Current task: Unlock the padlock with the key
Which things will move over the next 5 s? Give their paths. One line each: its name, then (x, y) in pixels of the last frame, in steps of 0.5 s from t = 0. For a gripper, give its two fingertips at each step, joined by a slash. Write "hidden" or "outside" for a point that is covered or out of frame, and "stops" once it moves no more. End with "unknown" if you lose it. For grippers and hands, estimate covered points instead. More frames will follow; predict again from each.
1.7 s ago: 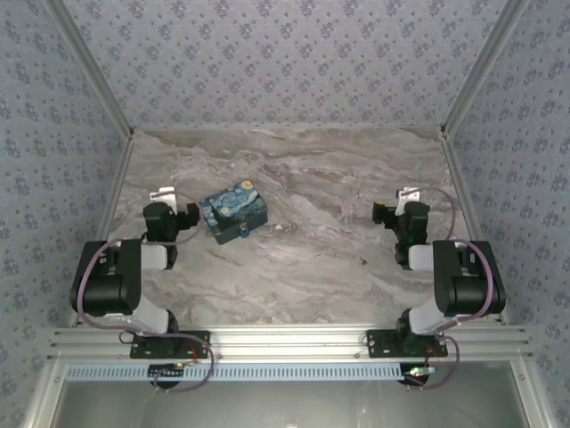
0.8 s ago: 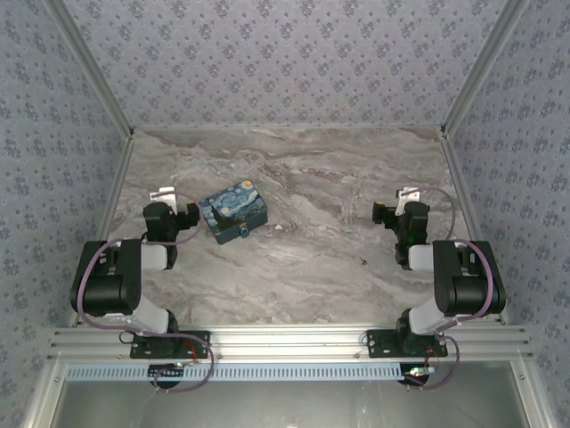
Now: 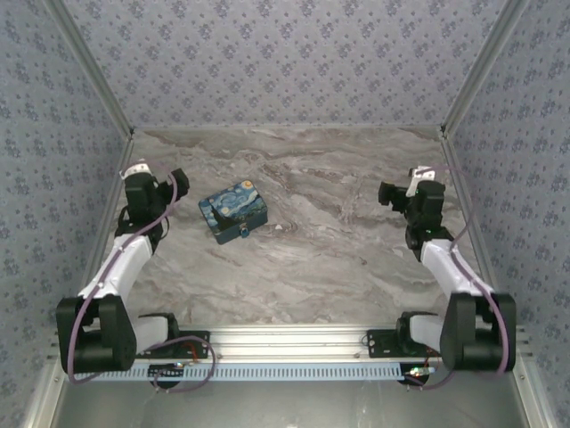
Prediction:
blue Starry Night tin box: (233, 212) (241, 209) (251, 206) (267, 204) stops
small blue padlock: (244, 232) (249, 230) (254, 228) (267, 226) stops
small metal key: (363, 261) hidden hidden hidden hidden hidden hidden hidden hidden hidden (331, 197)
robot's left gripper: (149, 188)/(177, 174) (188, 219)/(208, 199) (221, 209)/(240, 191) (241, 204)/(261, 189) (232, 200)/(254, 187) (231, 202)/(253, 189) (226, 195)/(250, 183) (264, 183)/(287, 179) (314, 182)/(331, 186) (324, 188)/(333, 191) (330, 189)/(330, 189)
robot's right gripper: (387, 184)/(419, 188) (365, 227)/(391, 234) (359, 257)/(379, 261) (361, 259)/(373, 262) (361, 261)/(370, 263) (365, 262)/(368, 263) (362, 260)/(363, 260) (347, 227)/(348, 227) (336, 204)/(336, 204) stops

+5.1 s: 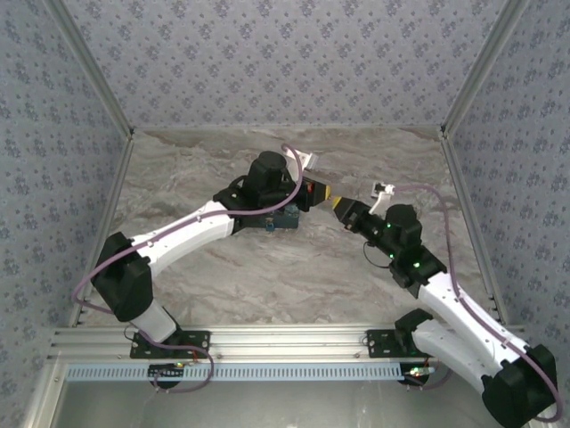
blue Starry Night tin box: (270, 204) (270, 204) (270, 204) (270, 204) (270, 204) (270, 204) (277, 205) (287, 205) stops
small metal key: (331, 197) (329, 195) (327, 192) (326, 192) (327, 193) (328, 206) (330, 215) (331, 221) hidden hidden hidden
robot's left gripper: (328, 189)/(328, 189) (327, 182)/(327, 182) (329, 186)/(329, 186) (329, 185)/(329, 185) (319, 178)/(330, 185) (247, 181)/(274, 179) (238, 203)/(259, 193) (265, 184)/(283, 181) (250, 185)/(273, 187) (253, 223)/(274, 227) (263, 223)/(281, 228)
robot's right gripper: (335, 199)/(339, 201) (338, 199)/(343, 198) (325, 196)/(328, 194) (327, 195)/(328, 194) (329, 196)/(329, 196) (332, 211)/(333, 211) (334, 218)/(334, 218) (334, 224)/(334, 224) (329, 227)/(330, 227) (311, 209)/(311, 209) (300, 204)/(301, 204)

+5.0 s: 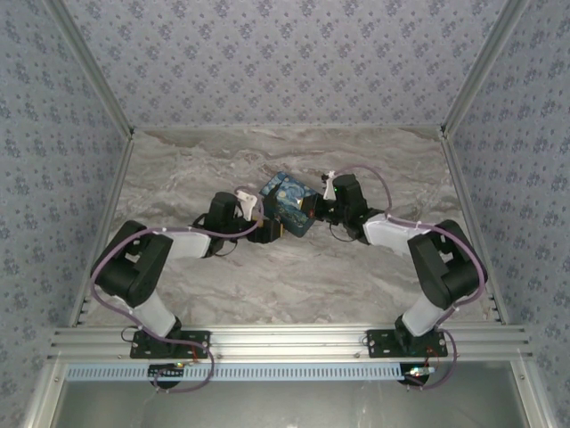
small metal key: hidden hidden hidden hidden hidden hidden hidden (308, 220) (303, 231) stops
robot's left gripper: (263, 223)/(281, 228) (267, 223)/(283, 228) (272, 220)/(286, 224) (278, 222)/(287, 225) (279, 223)/(287, 224) (281, 223)/(286, 224) (282, 222)/(287, 222) (286, 223)/(290, 222) (289, 220)/(293, 218) stops
robot's right gripper: (300, 204)/(301, 204) (299, 206)/(299, 206) (299, 206)/(299, 206) (299, 206)/(299, 206) (299, 206)/(299, 206) (299, 206)/(300, 206) (302, 204)/(302, 204) (313, 239)/(314, 239) (304, 242)/(305, 242) (306, 236)/(307, 235) (306, 232)/(307, 232)

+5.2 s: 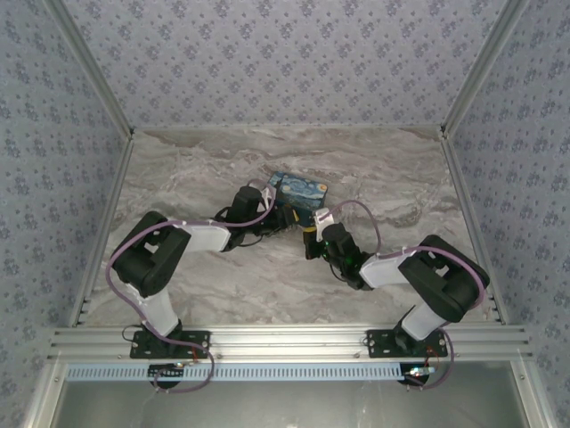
blue Starry Night tin box: (297, 199) (297, 198) (296, 197) (295, 197) (295, 196) (295, 196) (295, 194) (295, 193) (294, 191) stops
robot's left gripper: (292, 221)/(297, 218) (292, 221)/(297, 218) (292, 221)/(296, 218) (292, 221)/(296, 218) (292, 220)/(296, 217) (292, 220)/(296, 217) (292, 220)/(296, 216) (292, 218)/(296, 214) (293, 215)/(297, 211) (293, 208)/(297, 203) (292, 208)/(296, 203)
robot's right gripper: (306, 231)/(306, 230) (305, 228)/(305, 228) (304, 226)/(304, 226) (304, 226)/(304, 226) (303, 225)/(303, 225) (302, 225)/(302, 224) (301, 223)/(301, 223) (301, 220)/(301, 220) (300, 215)/(301, 215) (300, 207)/(300, 207) (299, 208)/(299, 208)

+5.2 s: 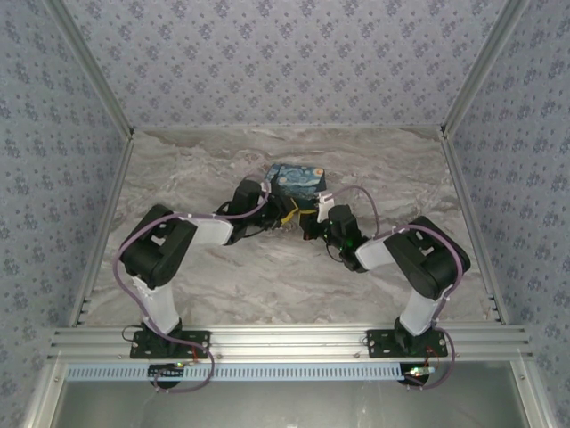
robot's left gripper: (294, 213)/(297, 208) (294, 218)/(300, 208) (283, 227)/(291, 214) (287, 225)/(292, 217) (287, 226)/(291, 218) (288, 223)/(291, 216) (290, 220)/(292, 218) (290, 219)/(291, 218) (290, 219)/(291, 219) (293, 220)/(293, 219) (295, 223)/(295, 222)
robot's right gripper: (300, 214)/(300, 214) (300, 221)/(300, 221) (299, 225)/(299, 225) (296, 226)/(296, 226) (295, 227)/(295, 227) (294, 227)/(295, 227) (295, 226)/(295, 226) (298, 222)/(306, 225) (309, 222)/(330, 215) (301, 245)/(317, 225) (307, 241)/(317, 223)

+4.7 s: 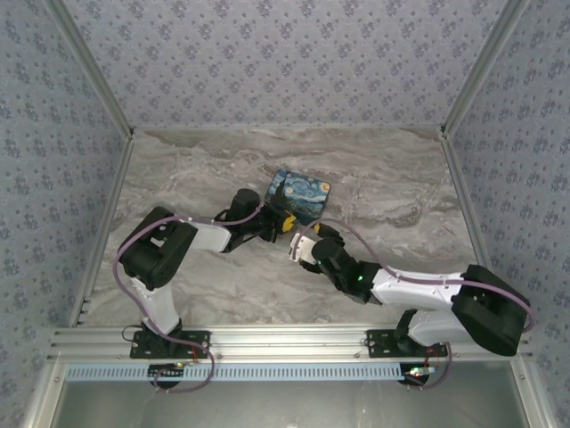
small blue padlock: (295, 222) hidden hidden hidden hidden hidden (297, 224) (300, 228) (303, 232) (298, 234) (292, 235)
small metal key: (298, 226) hidden hidden hidden hidden hidden hidden hidden (307, 238) (301, 242) (289, 242)
robot's left gripper: (293, 221)/(293, 220) (296, 224)/(296, 223) (297, 224)/(297, 223) (297, 224)/(297, 223) (297, 223)/(297, 223) (297, 223)/(297, 223) (294, 229)/(298, 215) (273, 217)/(280, 198) (256, 212)/(267, 192) (251, 211)/(262, 192) (249, 206)/(263, 188)
robot's right gripper: (305, 248)/(317, 228) (307, 239)/(316, 221) (302, 233)/(305, 223) (303, 228)/(304, 225) (303, 226)/(303, 226) (302, 227)/(303, 227) (300, 231)/(301, 231) (305, 236)/(305, 236) (308, 239)/(308, 240) (306, 239)/(309, 243) (312, 232)/(327, 242)

